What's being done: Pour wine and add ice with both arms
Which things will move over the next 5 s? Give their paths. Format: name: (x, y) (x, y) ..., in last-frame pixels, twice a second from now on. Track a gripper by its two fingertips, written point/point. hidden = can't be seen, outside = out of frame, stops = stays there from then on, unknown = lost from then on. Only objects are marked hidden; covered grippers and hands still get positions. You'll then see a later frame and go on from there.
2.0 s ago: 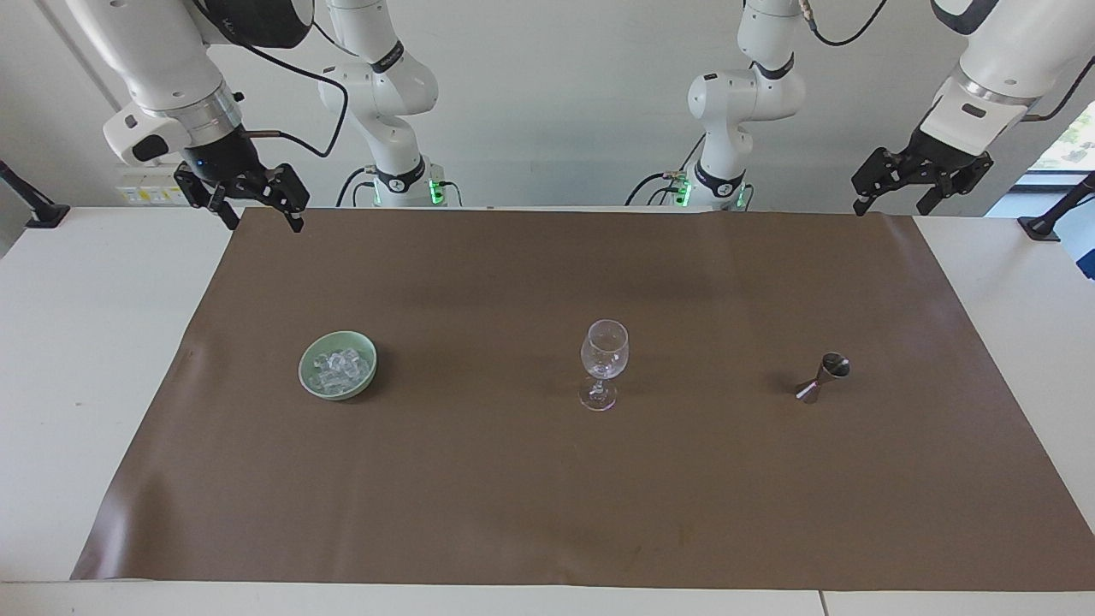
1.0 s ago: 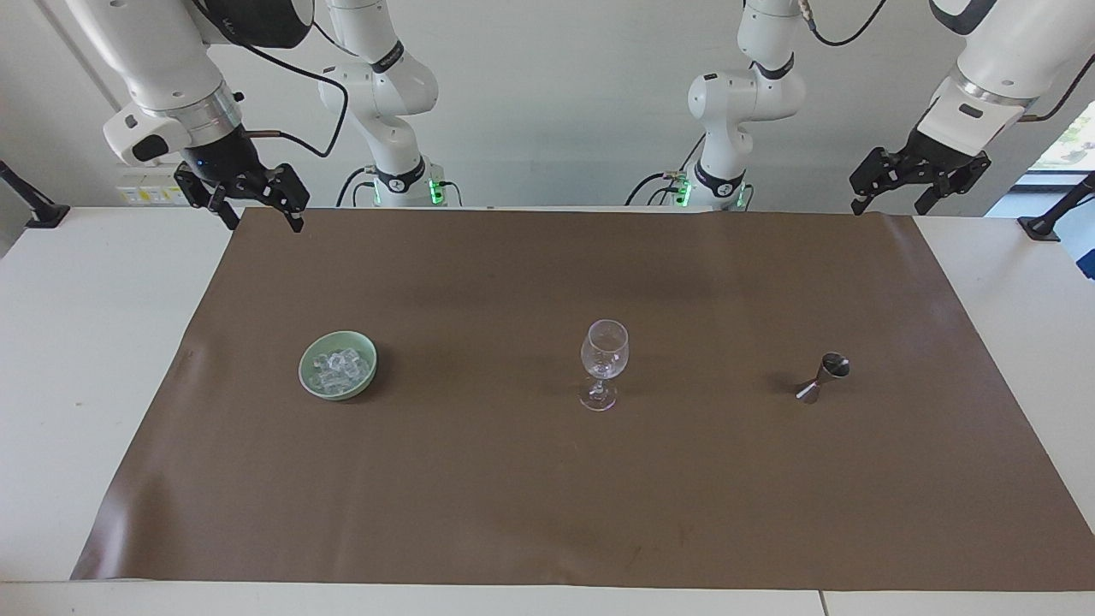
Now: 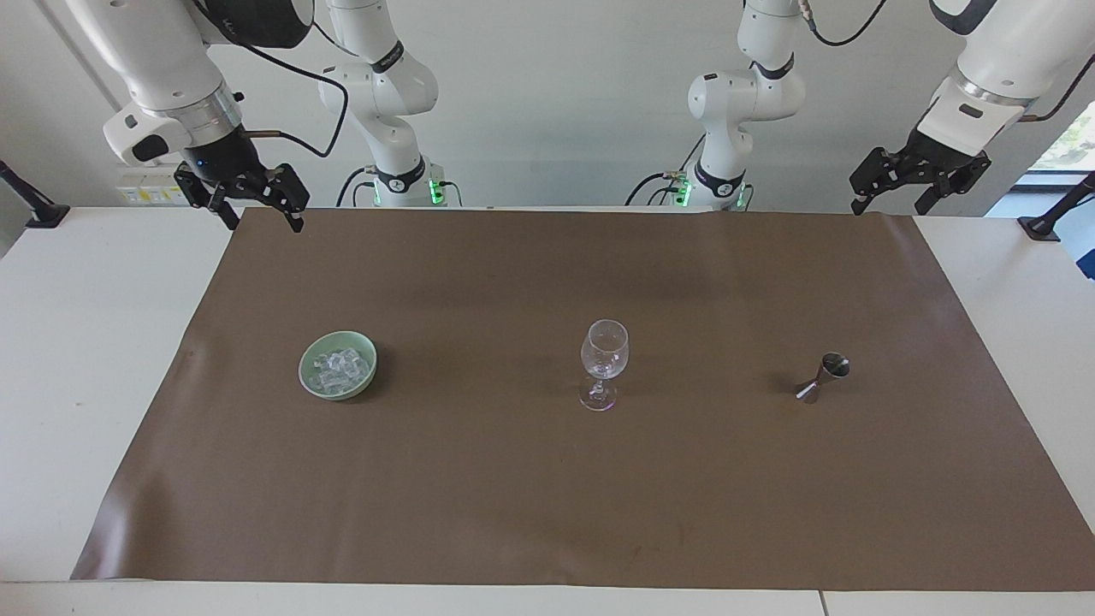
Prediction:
robot's left gripper: (861, 209)/(921, 208) (861, 209)/(921, 208) (861, 209)/(920, 208) (851, 209)/(911, 209) (852, 206)/(912, 206) (859, 205)/(918, 205) (861, 206)/(921, 205) (879, 207)/(938, 204) (883, 212)/(942, 209) (881, 228)/(941, 225) (890, 240)/(948, 236)

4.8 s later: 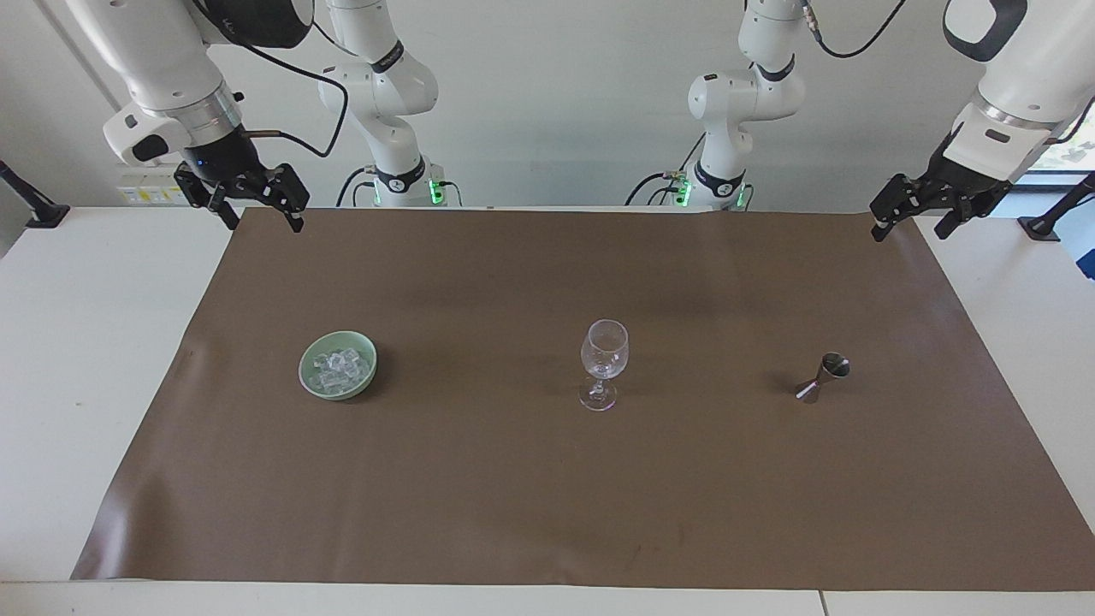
robot's left gripper: (882, 236)/(941, 233) (885, 249)/(942, 245) (879, 273)/(923, 265) (891, 296)/(918, 283) (887, 325)/(899, 302) (885, 343)/(886, 314) (881, 358)/(873, 325) (886, 364)/(869, 328) (873, 378)/(851, 339) (863, 387)/(837, 348) (853, 391)/(824, 352)

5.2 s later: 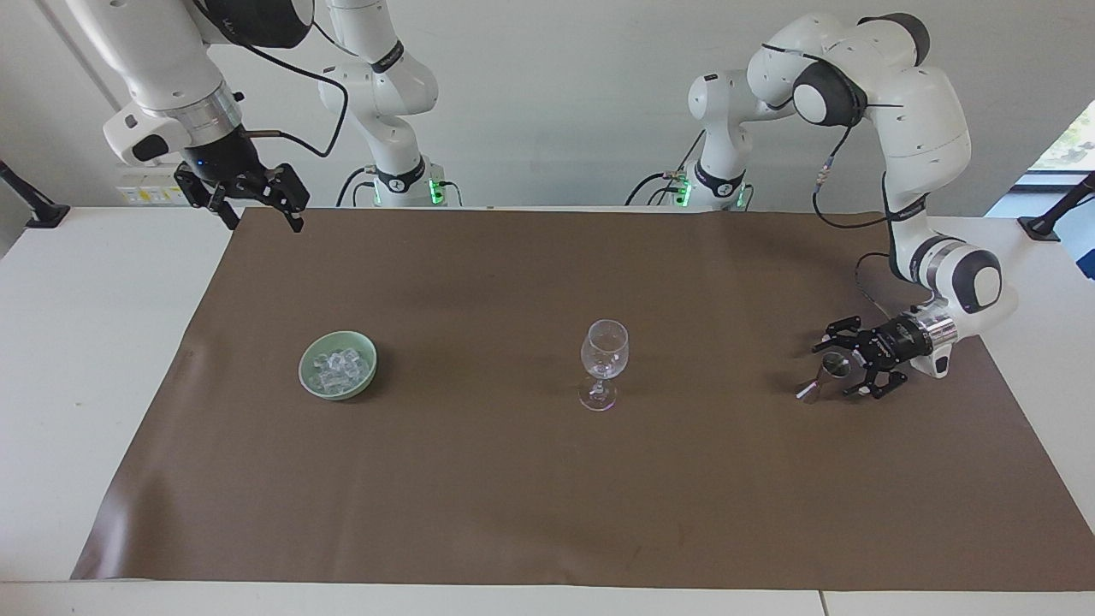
metal jigger: (823, 378) (823, 378) (823, 378) (823, 378) (823, 378) (825, 376) (831, 373) (839, 368) (840, 361) (824, 353) (797, 347)
robot's left gripper: (847, 393)/(818, 353) (841, 397)/(811, 357) (836, 399)/(805, 359) (829, 395)/(806, 365) (819, 386)/(812, 376) (822, 386)/(815, 377) (831, 383)/(824, 374) (840, 380)/(832, 371) (842, 369)/(834, 360) (823, 364)/(815, 355) (800, 360)/(793, 351)

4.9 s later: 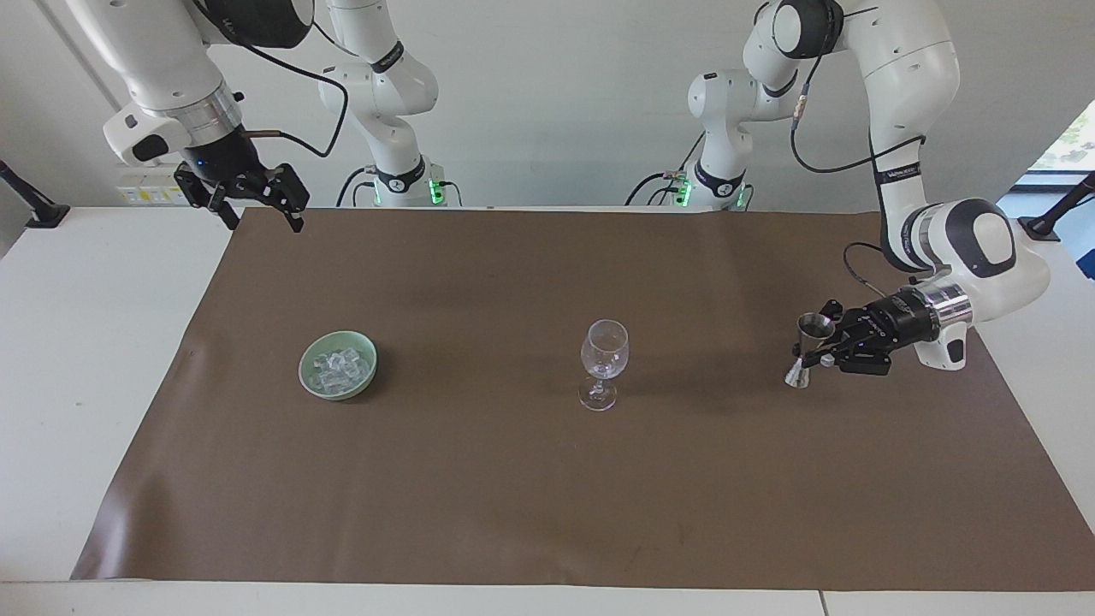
metal jigger: (808, 349) (768, 340) (714, 330) (672, 332) (655, 334) (652, 337) (649, 341) (649, 346) (652, 348) stops
robot's left gripper: (807, 362)/(800, 352) (769, 355)/(762, 345) (717, 344)/(710, 334) (674, 346)/(668, 337) (657, 348)/(652, 340) (649, 348)/(646, 341) (649, 353)/(647, 347) (652, 359)/(651, 354) (652, 359)/(652, 354) (656, 361)/(658, 357) (658, 361)/(662, 359)

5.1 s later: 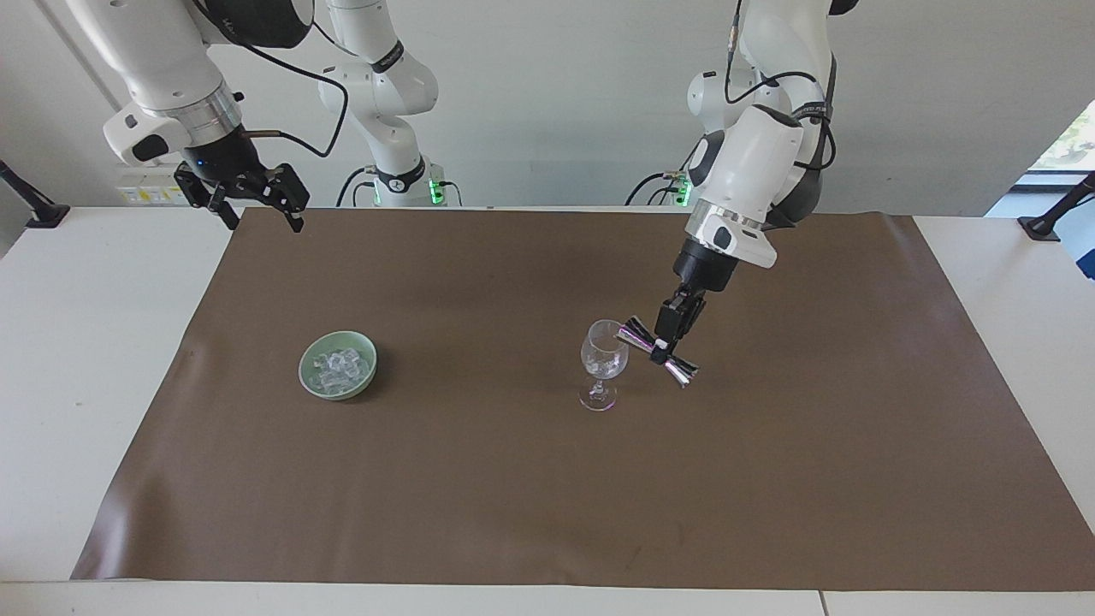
metal jigger: (657, 351) (655, 351) (650, 349) (646, 348) (654, 358) (675, 373) (703, 389) (734, 389) (757, 387) (780, 385) (799, 387)
robot's left gripper: (658, 362)/(662, 359) (655, 361)/(660, 359) (648, 358)/(654, 356) (646, 359)/(651, 357) (649, 368)/(652, 364) (675, 382)/(676, 376) (705, 403)/(704, 395) (736, 402)/(733, 393) (760, 400)/(756, 391) (781, 399)/(776, 389) (802, 402)/(796, 392)
robot's right gripper: (236, 225)/(296, 227) (236, 225)/(296, 227) (236, 225)/(296, 227) (236, 225)/(296, 227) (236, 225)/(296, 227) (237, 225)/(297, 227) (251, 226)/(312, 226) (266, 259)/(326, 258) (299, 310)/(354, 307) (310, 346)/(364, 339) (303, 360)/(354, 352)

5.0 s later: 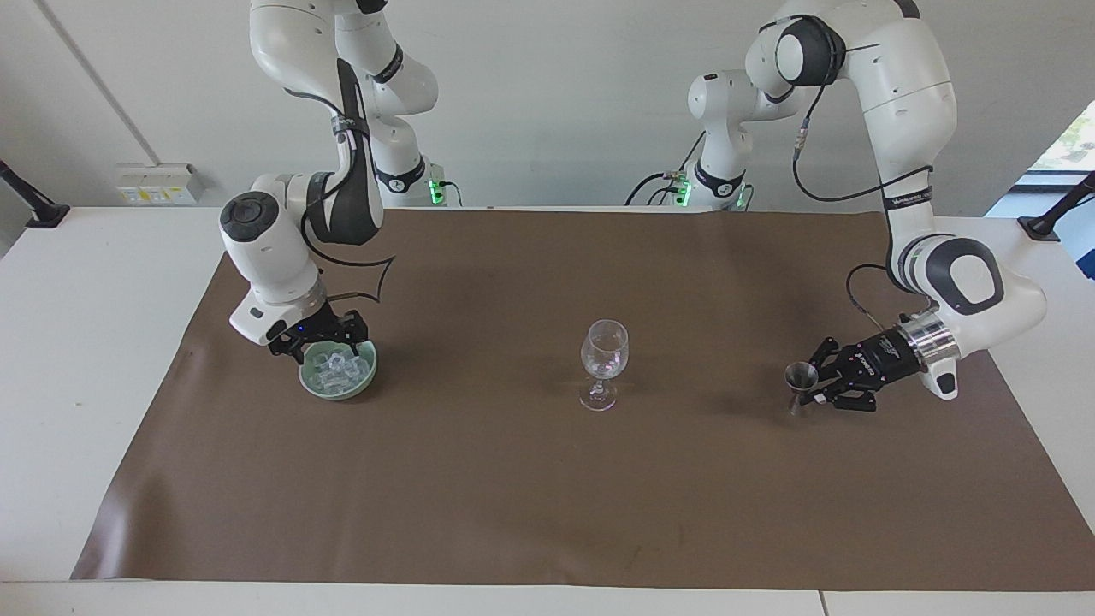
metal jigger: (799, 387) (825, 392) (841, 395) (849, 395) stops
clear ice cube: (335, 361) (335, 361) (335, 361) (335, 361) (335, 361) (334, 360) (341, 346) (374, 326) (440, 315) (517, 309) (572, 313)
robot's left gripper: (803, 402)/(797, 392) (826, 406)/(819, 396) (845, 409)/(838, 399) (851, 410)/(842, 399) (882, 422)/(847, 380) (909, 411)/(873, 370) (960, 388)/(923, 350) (1001, 348)/(970, 319) (986, 309)/(983, 291) (968, 263)/(1000, 258) (925, 246)/(979, 243)
robot's right gripper: (303, 360)/(354, 353) (313, 362)/(356, 355) (318, 363)/(353, 357) (318, 364)/(350, 359) (326, 363)/(343, 361) (329, 364)/(341, 362) (330, 350)/(343, 349) (371, 326)/(384, 327) (438, 311)/(451, 313) (517, 310)/(530, 311) (573, 305)/(586, 306)

